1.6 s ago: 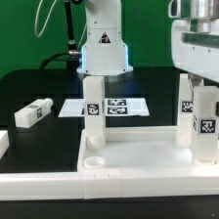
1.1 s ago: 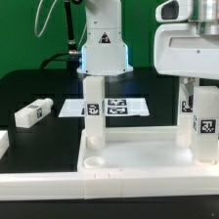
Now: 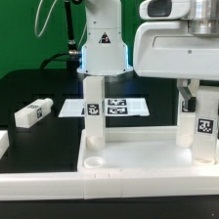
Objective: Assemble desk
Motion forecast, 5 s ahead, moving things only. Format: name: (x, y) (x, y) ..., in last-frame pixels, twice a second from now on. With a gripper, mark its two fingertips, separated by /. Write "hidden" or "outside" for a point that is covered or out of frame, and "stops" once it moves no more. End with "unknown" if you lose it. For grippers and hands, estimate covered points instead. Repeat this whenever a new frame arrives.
gripper: (197, 111)/(217, 112) (197, 109)/(213, 114) (197, 109)/(203, 115) (188, 104)/outside (180, 108)/outside (181, 112)/outside (191, 112)/(212, 115) (199, 111)/(209, 117) (205, 109)/(210, 119) (206, 106)/outside (194, 109)/outside

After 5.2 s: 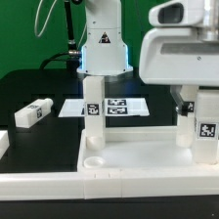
gripper: (189, 114)/outside (201, 117)/outside (201, 117)/(215, 122) (207, 117)/(211, 124) (200, 112)/outside (192, 115)/outside (192, 119)/outside (195, 119)/(217, 122) (192, 117)/(203, 123) (196, 117)/(197, 125) (194, 111)/(204, 125)

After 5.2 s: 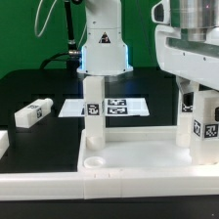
white desk leg with markers: (207, 129) (207, 129) (207, 129) (207, 129) (207, 129) (204, 129) (198, 129) (196, 129) (194, 129) (190, 129) (190, 127)
white desk top: (151, 153) (151, 153) (151, 153) (151, 152) (151, 152) (148, 153) (143, 152) (141, 152) (139, 151) (136, 149) (136, 149)
white desk leg with markers: (94, 109) (94, 109) (94, 109) (95, 109) (95, 108) (93, 109) (90, 109) (89, 108) (91, 106) (96, 102) (93, 103)
white desk leg with markers: (188, 107) (188, 107) (188, 107) (188, 106) (188, 106) (186, 107) (183, 107) (182, 107) (184, 106) (187, 105) (184, 104)
gripper: (192, 106)/(217, 120) (183, 108)/outside (194, 116)/outside (203, 117)/outside (211, 118)/(211, 118) (201, 104)/(214, 103) (173, 104)/(216, 102) (162, 112)/(208, 110) (179, 113)/(205, 113) (181, 113)/(202, 115) (170, 112)/(189, 117)

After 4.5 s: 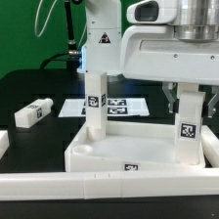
white desk leg with markers: (190, 129) (190, 127) (189, 125) stops
white desk leg with markers: (96, 102) (93, 103) (91, 103) stops
white desk leg with markers: (187, 105) (184, 104) (181, 104) stops
gripper: (181, 113)/(202, 115) (170, 112)/(189, 117) (158, 103)/(199, 114) (123, 67)/(165, 72) (118, 68)/(161, 73) (42, 63)/(84, 60) (27, 72)/(66, 68) outside/(21, 91) (5, 100)/(33, 98) (8, 109)/(35, 109) (11, 115)/(36, 117)

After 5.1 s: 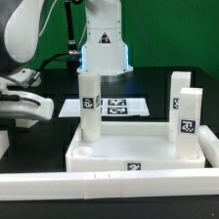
white desk leg with markers: (34, 113) (33, 102) (32, 92) (29, 81) (25, 78) (26, 69) (41, 62) (34, 77) (60, 83) (76, 93) (80, 102)
gripper: (11, 115)/(36, 117) (18, 116)/(29, 117) (18, 110)/(29, 110) (11, 84)/(23, 83) (7, 69)/(21, 68) outside/(12, 65) (21, 36)/(40, 34) (24, 42)/(43, 41) (54, 48)/(74, 47) (69, 57)/(88, 56) (74, 73)/(93, 72)

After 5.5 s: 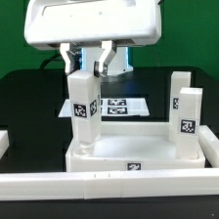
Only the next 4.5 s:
white desk leg with markers: (83, 111) (82, 113) (81, 116) (81, 117) stops
gripper: (76, 76)/(95, 75) (76, 74)/(94, 74) (75, 78)/(93, 78) (76, 84)/(94, 85) (74, 84)/(92, 84) (63, 84)/(104, 85) (60, 83)/(101, 85) (57, 89)/(96, 91) (52, 91)/(91, 93) (57, 93)/(83, 96)

